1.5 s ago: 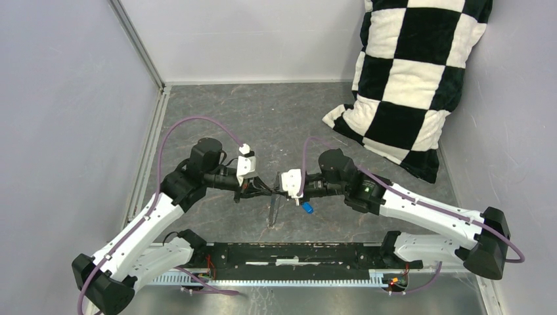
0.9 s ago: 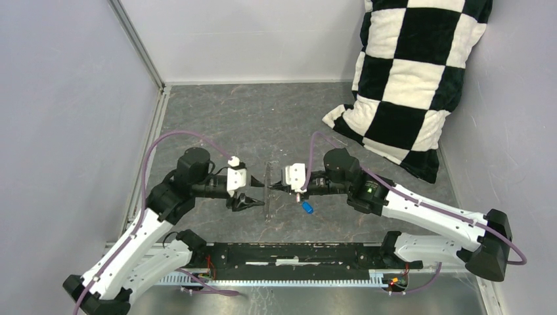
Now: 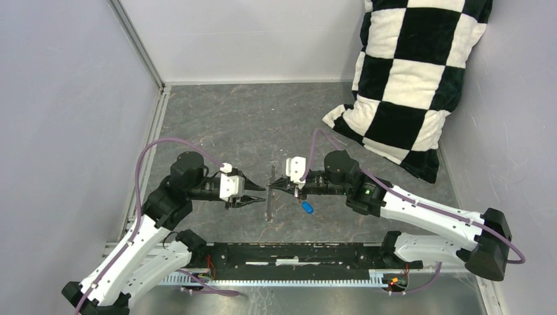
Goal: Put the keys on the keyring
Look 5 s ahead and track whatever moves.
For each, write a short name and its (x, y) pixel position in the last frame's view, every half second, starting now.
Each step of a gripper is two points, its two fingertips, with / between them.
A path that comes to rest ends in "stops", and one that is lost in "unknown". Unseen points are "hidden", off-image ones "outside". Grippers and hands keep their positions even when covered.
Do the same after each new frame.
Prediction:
metal keyring plate with small rings: (271, 193) (271, 197) (272, 202) (271, 204) (260, 200) (256, 192) (255, 188) (256, 191) (258, 191) (260, 191) (262, 194)
robot's left gripper: (266, 191)/(266, 198) (267, 195)/(268, 200) (263, 186)/(265, 197) (258, 182)/(260, 195) (256, 187)/(257, 201) (252, 185)/(253, 197) (247, 180)/(249, 191) (248, 178)/(250, 187) (251, 185)/(252, 189) (252, 190)/(252, 190) (252, 190)/(252, 190)
robot's right gripper: (270, 185)/(270, 185) (271, 186)/(271, 186) (272, 187)/(272, 187) (270, 187)/(270, 187) (262, 190)/(262, 190) (256, 180)/(256, 180) (255, 180)/(255, 180) (257, 185)/(257, 185) (260, 186)/(260, 186) (262, 188)/(262, 188) (260, 194)/(268, 185)

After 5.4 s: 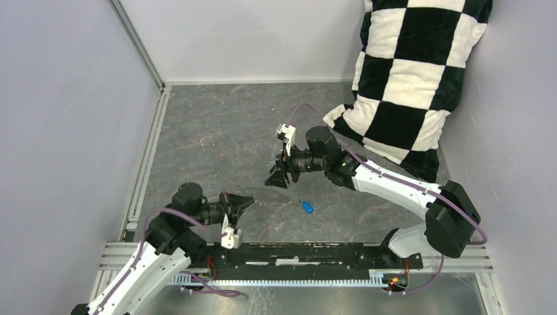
robot's left gripper: (254, 200)/(254, 200) (257, 203)/(257, 203) (259, 201)/(259, 201) (261, 204)/(261, 204) (262, 205)/(262, 205) (261, 205)/(261, 205) (261, 198)/(258, 213) (257, 198)/(257, 204) (261, 192)/(261, 198) (263, 192)/(263, 196) (264, 194)/(264, 194)
robot's right gripper: (265, 183)/(270, 173) (273, 193)/(273, 182) (275, 194)/(274, 180) (270, 201)/(268, 188) (267, 209)/(264, 197) (264, 206)/(263, 204) (264, 205)/(264, 205) (267, 200)/(267, 200) (266, 195)/(266, 195) stops

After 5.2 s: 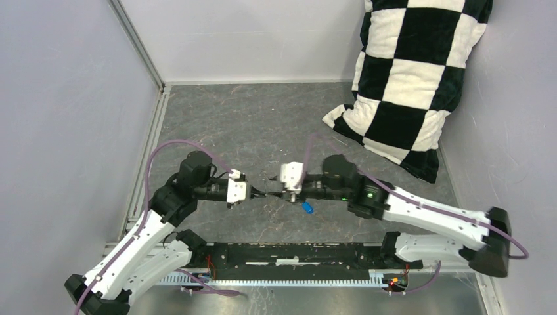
metal keyring plate with small rings: (271, 198) (279, 193) (279, 195) (276, 190) (277, 184) (276, 185) (273, 188) (272, 190) (273, 192) (271, 191) (271, 199)
robot's left gripper: (266, 195)/(266, 195) (274, 182)/(274, 182) (275, 181)/(275, 181) (275, 181)/(275, 181) (270, 177)/(270, 185) (268, 179)/(268, 186) (271, 183)/(271, 185) (270, 187)/(270, 187) (269, 192)/(269, 192) (269, 190)/(269, 190) (267, 198)/(267, 198)
robot's right gripper: (268, 192)/(270, 179) (282, 185)/(284, 173) (279, 185)/(280, 178) (277, 181)/(277, 181) (274, 176)/(274, 176) (277, 182)/(277, 182) (272, 184)/(272, 184) (270, 188)/(271, 181) (287, 173)/(292, 155) (285, 183)/(288, 167) (284, 184)/(286, 169)

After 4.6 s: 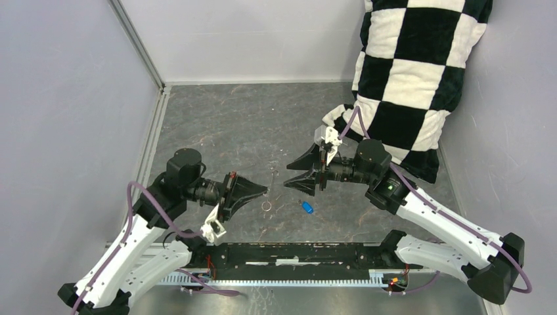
metal keyring plate with small rings: (271, 190) (271, 203) (274, 208) (277, 204) (277, 193) (268, 178) (267, 191) (264, 196) stops
robot's left gripper: (268, 191)/(268, 191) (267, 198)/(267, 198) (268, 195)/(268, 195) (272, 192)/(272, 192) (274, 184)/(274, 184) (258, 175)/(258, 175) (256, 188)/(256, 188) stops
robot's right gripper: (284, 182)/(287, 167) (284, 184)/(285, 170) (283, 184)/(286, 170) (289, 174)/(295, 156) (302, 163)/(319, 146) (313, 187)/(328, 175) (303, 203)/(310, 192) (300, 208)/(304, 198) (299, 207)/(302, 199) (298, 203)/(298, 202) (295, 195)/(295, 195)

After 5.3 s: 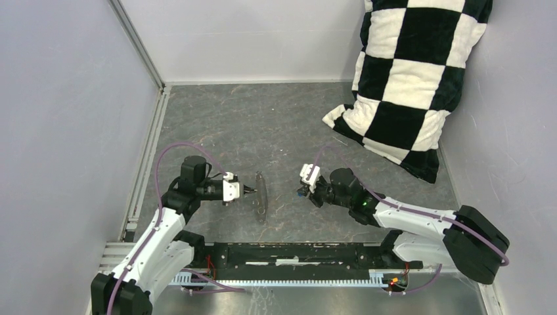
blue-headed key: (300, 194) hidden hidden (282, 184) (278, 186) (273, 189) (268, 192) stops
robot's right gripper: (297, 191)/(297, 191) (281, 187)/(281, 187) (276, 200)/(276, 200) (283, 175)/(283, 175) (282, 160)/(282, 160) (271, 184)/(271, 184) (269, 191)/(269, 191) stops

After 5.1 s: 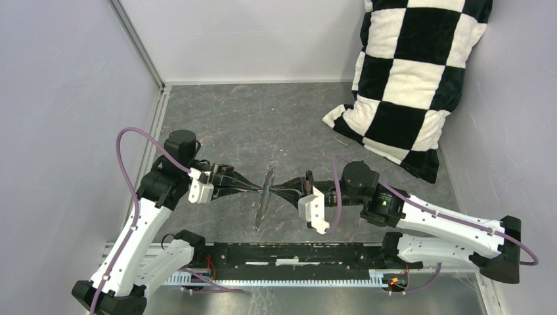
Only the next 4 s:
metal keyring plate with small rings: (264, 198) (264, 199) (264, 200) (264, 200) (265, 199) (268, 188) (271, 183) (271, 189) (272, 189)
blue-headed key: (268, 191) (267, 192) (266, 193) (265, 193) (266, 190) (276, 185) (280, 180) (278, 181) (283, 183)
robot's left gripper: (261, 190)/(261, 190) (261, 191)/(261, 191) (261, 191)/(261, 191) (261, 192)/(261, 192) (262, 191)/(262, 191) (264, 181)/(264, 181) (266, 177)/(266, 177) (267, 179)/(267, 179) (266, 182)/(266, 182)
robot's right gripper: (269, 189)/(269, 189) (268, 191)/(268, 191) (266, 193)/(266, 193) (265, 194)/(265, 194) (264, 191)/(264, 191) (275, 180)/(275, 180) (278, 178)/(278, 178) stops

